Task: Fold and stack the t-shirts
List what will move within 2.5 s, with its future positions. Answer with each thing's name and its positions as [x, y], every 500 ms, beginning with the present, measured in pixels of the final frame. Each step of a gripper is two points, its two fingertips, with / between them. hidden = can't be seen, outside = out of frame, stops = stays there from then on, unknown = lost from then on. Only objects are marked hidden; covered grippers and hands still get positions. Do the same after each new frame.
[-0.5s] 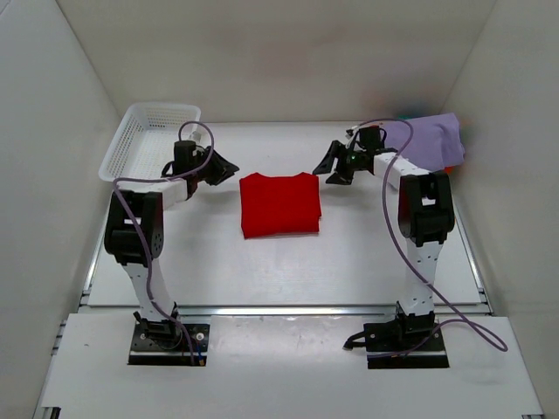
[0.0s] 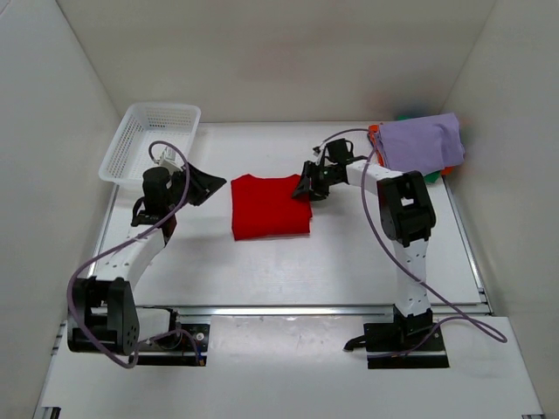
red folded t-shirt: [272, 207] [304, 196] [359, 164] [406, 142] [415, 138] [414, 140]
robot's left gripper: [222, 183]/[226, 178] [223, 189]/[227, 185] [226, 192]/[230, 188] [228, 194]/[231, 190] [234, 196]/[237, 192] [234, 195]/[239, 190]
robot's right gripper: [294, 198]/[299, 201] [325, 184]/[326, 184] [391, 142]/[392, 141] [430, 123]/[431, 123] [447, 124]/[448, 124] [447, 120]/[460, 120]

